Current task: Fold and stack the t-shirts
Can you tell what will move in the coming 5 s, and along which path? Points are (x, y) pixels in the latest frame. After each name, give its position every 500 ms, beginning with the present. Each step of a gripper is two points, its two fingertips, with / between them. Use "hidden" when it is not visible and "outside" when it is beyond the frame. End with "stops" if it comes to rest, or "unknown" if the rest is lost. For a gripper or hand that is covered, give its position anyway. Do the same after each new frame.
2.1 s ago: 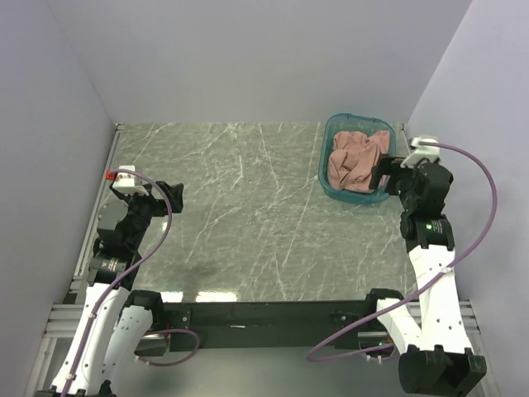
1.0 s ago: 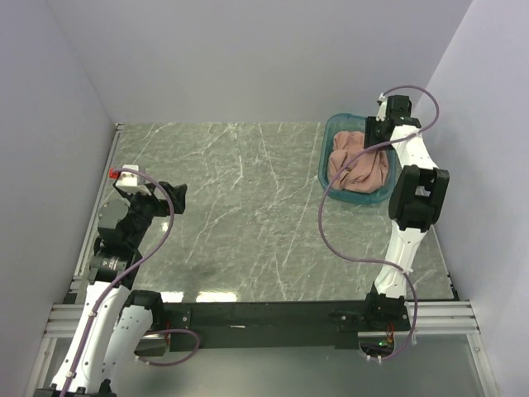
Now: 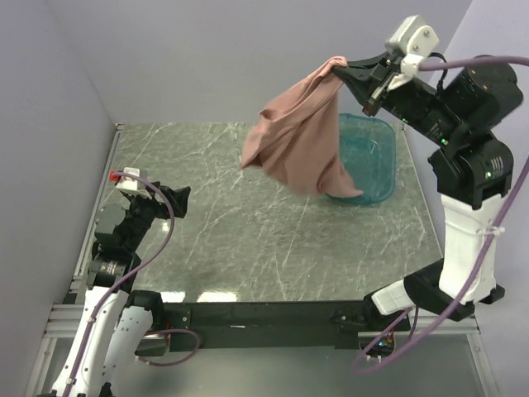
pink printed t-shirt: (302, 137) (298, 158) (273, 156) (263, 190) (261, 200) stops
teal plastic bin: (358, 159) (358, 159) (358, 159) (358, 159) (361, 159) (368, 158) (378, 158) (394, 156) stops
robot's left gripper: (160, 182)/(189, 187) (159, 180)/(187, 186) (157, 180)/(186, 186) (158, 181)/(187, 188) (162, 181)/(190, 188) (163, 181)/(191, 188) (164, 182)/(192, 189) (168, 183)/(195, 190) (175, 183)/(201, 192) stops
robot's right gripper: (334, 62)/(334, 62) (307, 23)/(307, 23) (284, 39)/(284, 39) (300, 148)/(321, 131) (311, 148)/(334, 147) (324, 158)/(330, 158) (341, 162)/(345, 162) (350, 160)/(367, 156) (305, 158)/(317, 138) (248, 195)/(251, 175) (243, 186)/(247, 171)

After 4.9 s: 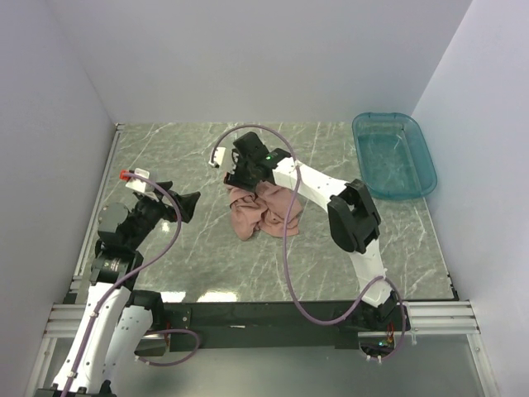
pink printed t-shirt: (261, 200) (261, 200) (268, 195) (277, 193) (281, 194) (281, 194) (282, 194) (282, 190) (268, 178) (258, 174) (271, 210)
robot's left gripper: (173, 183)/(199, 192) (172, 182)/(198, 192) (182, 182)/(205, 191) (219, 197)/(237, 199) (229, 197)/(249, 199) (239, 193)/(255, 196) (254, 198)/(254, 198) (230, 161)/(230, 161) (190, 148)/(190, 148) (111, 130)/(111, 130) (124, 140)/(124, 140)
robot's right gripper: (243, 186)/(247, 170) (249, 174)/(249, 174) (316, 152)/(316, 152) (336, 162)/(336, 162) (349, 168)/(349, 168) (350, 167)/(350, 167) (348, 168)/(348, 168) (352, 156)/(352, 156) (373, 116)/(373, 116) (421, 97)/(421, 97) (428, 105)/(428, 105)

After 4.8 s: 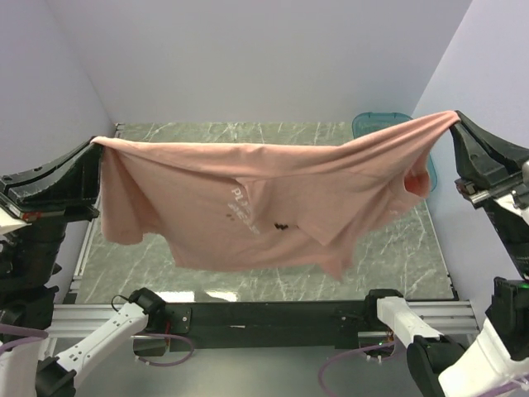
pink printed t-shirt: (268, 198) (275, 228) (272, 231) (269, 228) (267, 226) (267, 226) (267, 226) (265, 223) stops
robot's left gripper: (100, 134)/(100, 134) (181, 153)/(181, 153) (190, 163)/(192, 163) (168, 126)/(192, 121) (148, 185)/(178, 183) stops
robot's right gripper: (450, 103)/(450, 103) (373, 132)/(373, 132) (317, 145)/(317, 145) (315, 139)/(327, 130) (284, 215)/(288, 204) (282, 209)/(287, 198) (285, 212)/(288, 206) (285, 203)/(285, 203) (280, 196)/(281, 195) (283, 202)/(285, 198) (284, 201)/(285, 200)

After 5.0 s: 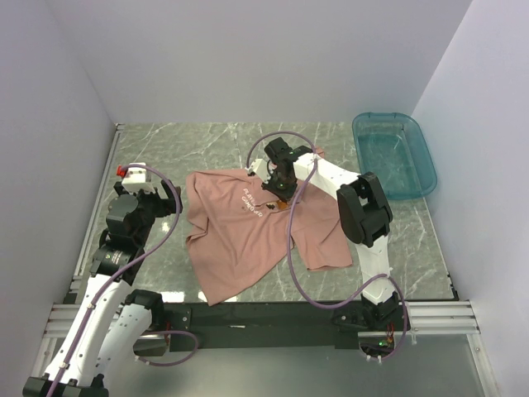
robot's left gripper: (150, 188)/(179, 187) (150, 188)/(179, 187) (150, 188)/(179, 187) (150, 188)/(179, 187) (151, 189)/(180, 188) (152, 188)/(181, 188) (177, 206)/(193, 202) (186, 221)/(195, 215) (185, 210)/(195, 205) (200, 211)/(200, 211) (231, 205)/(241, 206)
robot's right gripper: (284, 201)/(285, 200) (283, 202)/(285, 200) (284, 201)/(284, 200) (283, 191)/(283, 191) (263, 131)/(275, 117) (279, 157)/(289, 144) (306, 223)/(314, 212) stops

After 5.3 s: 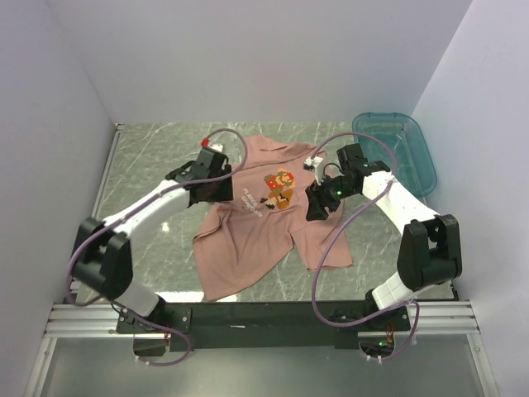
robot's left gripper: (215, 196)/(230, 195) (202, 211)/(214, 206) (203, 199)/(211, 194) (211, 163)/(211, 163) (205, 178)/(215, 172) (201, 207)/(210, 201) (208, 192)/(212, 190) (222, 159)/(222, 159) (259, 178)/(263, 177) (235, 183)/(248, 182) (216, 190)/(228, 188)

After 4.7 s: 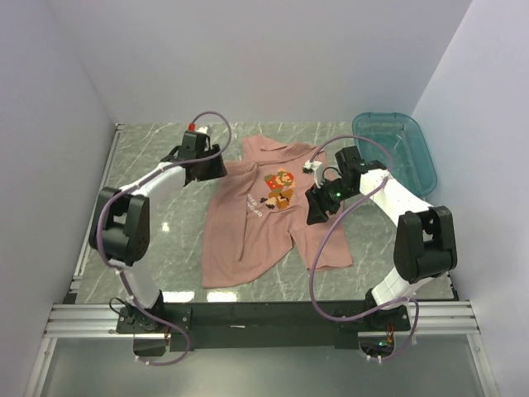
pink printed t-shirt: (271, 213) (271, 213) (272, 213) (273, 213) (274, 213) (274, 213) (273, 212) (269, 211) (266, 209) (261, 211) (258, 216)
robot's left gripper: (215, 176)/(227, 174) (229, 191)/(229, 191) (259, 221)/(264, 222) (235, 193)/(248, 192) (235, 196)/(243, 193) (236, 199)/(244, 196) (240, 196)/(240, 196) (199, 168)/(199, 168) (180, 171)/(180, 171) (166, 168)/(166, 168) (148, 168)/(148, 168)
robot's right gripper: (307, 223)/(314, 213) (308, 223)/(314, 214) (308, 223)/(315, 214) (308, 223)/(315, 214) (308, 223)/(315, 214) (308, 223)/(315, 214) (309, 223)/(316, 214) (330, 212)/(339, 204) (339, 243)/(349, 236) (344, 246)/(344, 246) (371, 261)/(371, 261)

